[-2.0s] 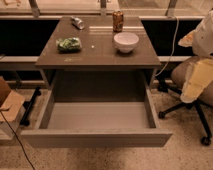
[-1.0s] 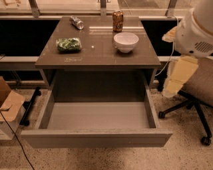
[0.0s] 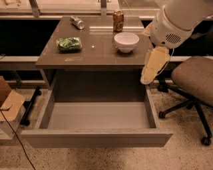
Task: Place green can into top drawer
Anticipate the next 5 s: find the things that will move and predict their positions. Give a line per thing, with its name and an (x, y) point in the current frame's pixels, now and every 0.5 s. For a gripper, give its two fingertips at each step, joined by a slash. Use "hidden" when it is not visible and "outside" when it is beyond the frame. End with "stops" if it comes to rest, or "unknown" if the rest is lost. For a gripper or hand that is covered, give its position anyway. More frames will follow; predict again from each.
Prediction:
robot gripper with yellow fingers: (145, 82)/(143, 33) (140, 77)/(137, 32) (134, 72)/(131, 31) (128, 69)/(125, 28) (122, 65)/(118, 26) (111, 63)/(109, 26) (103, 62)/(101, 28) (103, 62)/(101, 28) (96, 61)/(95, 27) (89, 60)/(88, 28) (82, 58)/(82, 27)

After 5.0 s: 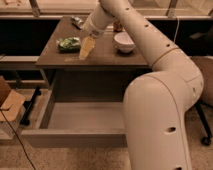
green can: (69, 44) (69, 44) (69, 44) (66, 45) (60, 46) (62, 46) stops
robot gripper with yellow fingers: (82, 58)/(82, 27) (78, 58)/(78, 28) (75, 59)/(75, 32) (72, 59)/(72, 37) (71, 54)/(70, 45) (73, 50)/(71, 46) (74, 49)/(72, 46) (73, 53)/(73, 40) (75, 53)/(77, 29) (75, 53)/(78, 25) (68, 56)/(73, 28)

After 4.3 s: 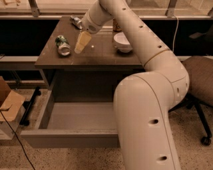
green can: (63, 45) (63, 45) (62, 45) (62, 45) (63, 45) (58, 46) (57, 45) (66, 41) (80, 42) (95, 48) (110, 57)
robot gripper with yellow fingers: (77, 52)/(80, 24) (70, 55)/(75, 27) (64, 58)/(70, 30) (59, 61)/(66, 33) (57, 62)/(65, 34) (56, 58)/(62, 39) (57, 54)/(62, 40) (68, 49)/(72, 35) (83, 50)/(87, 35) (99, 56)/(103, 40) (115, 66)/(118, 49)

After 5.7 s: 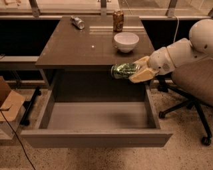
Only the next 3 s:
green can: (126, 71) (127, 77) (119, 88) (109, 99) (100, 109) (93, 109) (89, 112)
robot gripper with yellow fingers: (131, 80)/(134, 63) (132, 85)/(134, 69) (124, 95)/(127, 80) (114, 106)/(117, 92) (103, 116)/(108, 102) (96, 116)/(101, 102) (93, 119)/(98, 104)

